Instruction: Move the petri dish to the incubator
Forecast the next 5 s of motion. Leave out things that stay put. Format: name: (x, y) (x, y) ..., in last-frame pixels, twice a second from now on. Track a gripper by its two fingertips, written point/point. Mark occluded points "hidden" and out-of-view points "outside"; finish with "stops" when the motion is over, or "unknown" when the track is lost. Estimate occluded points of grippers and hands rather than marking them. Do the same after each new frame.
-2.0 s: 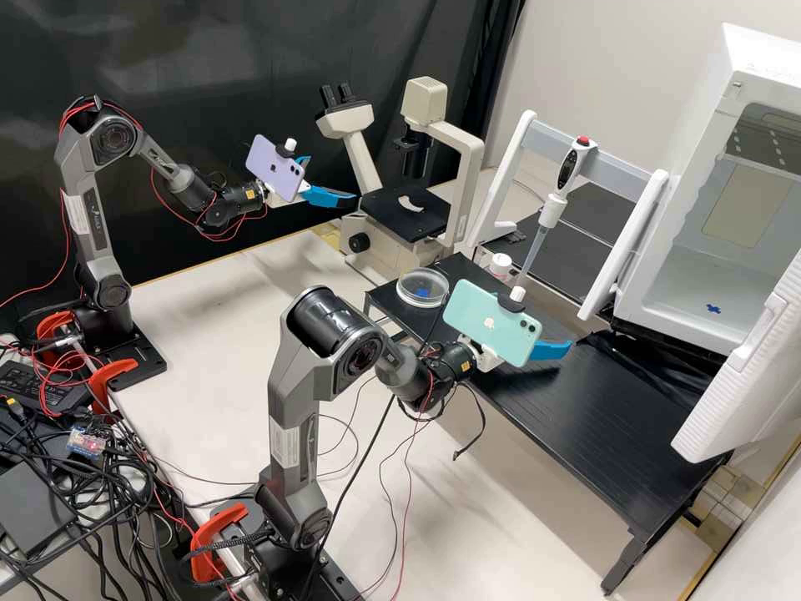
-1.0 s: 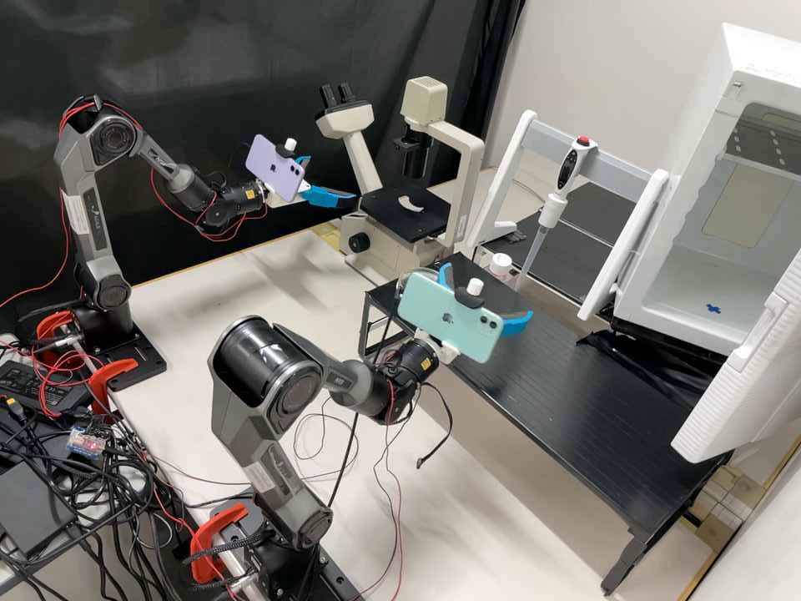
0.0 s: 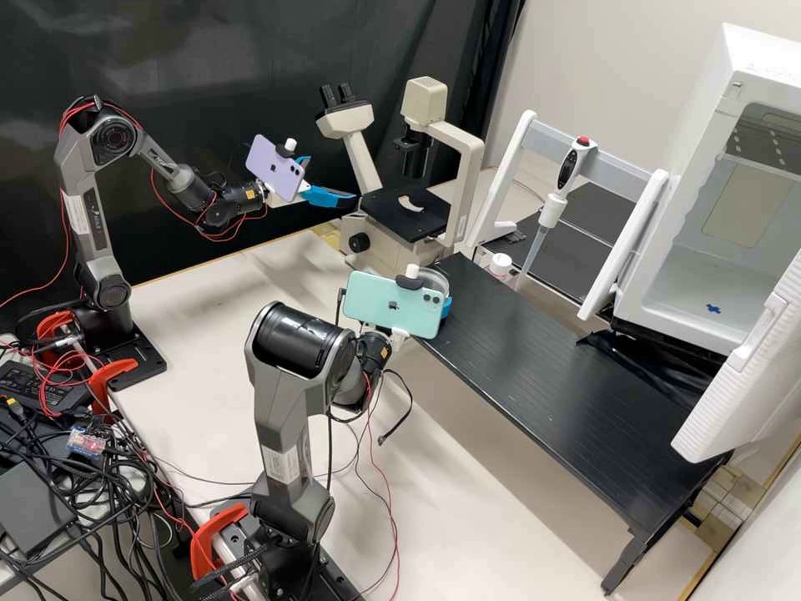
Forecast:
robot's right gripper: (449, 301)/(377, 276) (452, 302)/(381, 278) (465, 304)/(395, 277) (468, 308)/(399, 281) (469, 307)/(399, 280) (468, 305)/(398, 278) (449, 295)/(413, 281) stops

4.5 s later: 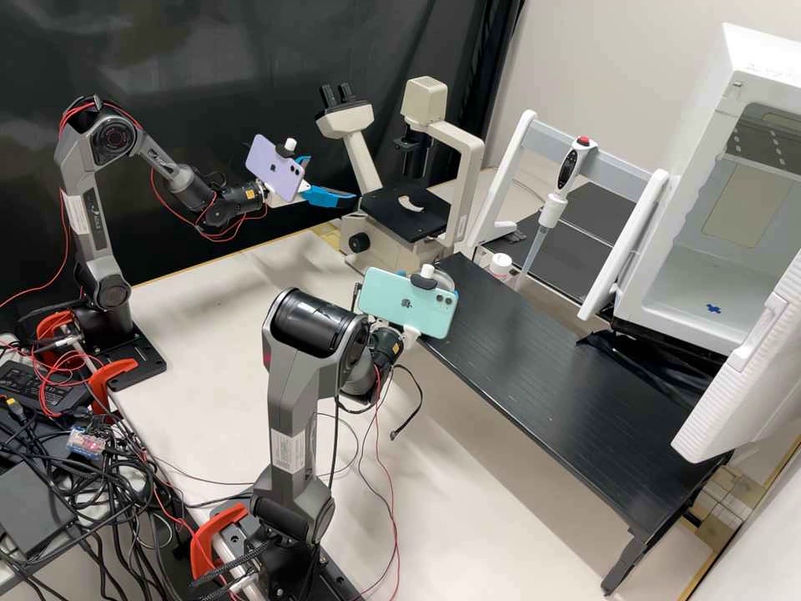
clear petri dish: (425, 288) (437, 292) (449, 296) (485, 305) (527, 315) (579, 326) (641, 334) (672, 326) (695, 314) (714, 309) (721, 307)
robot's right gripper: (448, 295)/(411, 280) (452, 297)/(415, 282) (471, 306)/(435, 287) (495, 317)/(459, 296) (545, 330)/(510, 304) (597, 343)/(563, 312) (661, 349)/(625, 318) (723, 334)/(685, 305) (728, 322)/(691, 296) (739, 321)/(704, 293) (753, 335)/(686, 284)

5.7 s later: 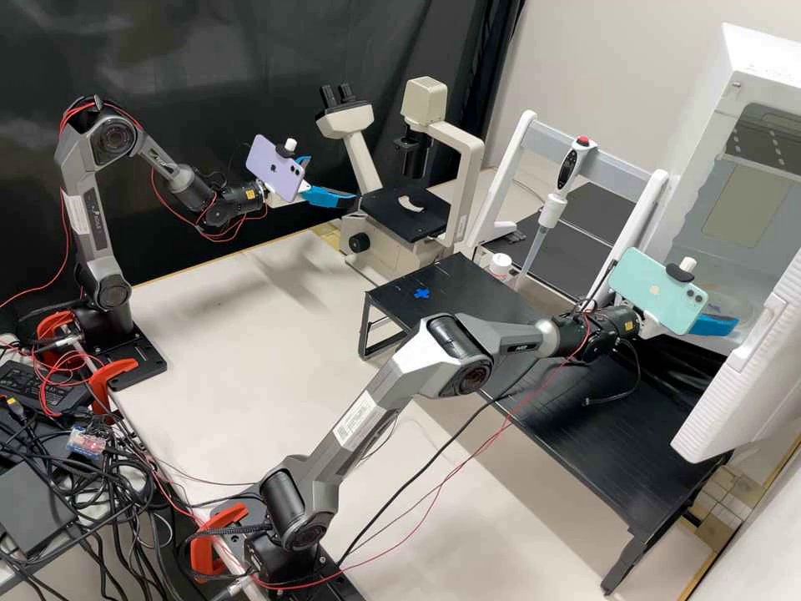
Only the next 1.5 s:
robot's right gripper: (731, 328)/(663, 278) (728, 346)/(658, 288) (675, 335)/(599, 277) (573, 311)/(494, 255)

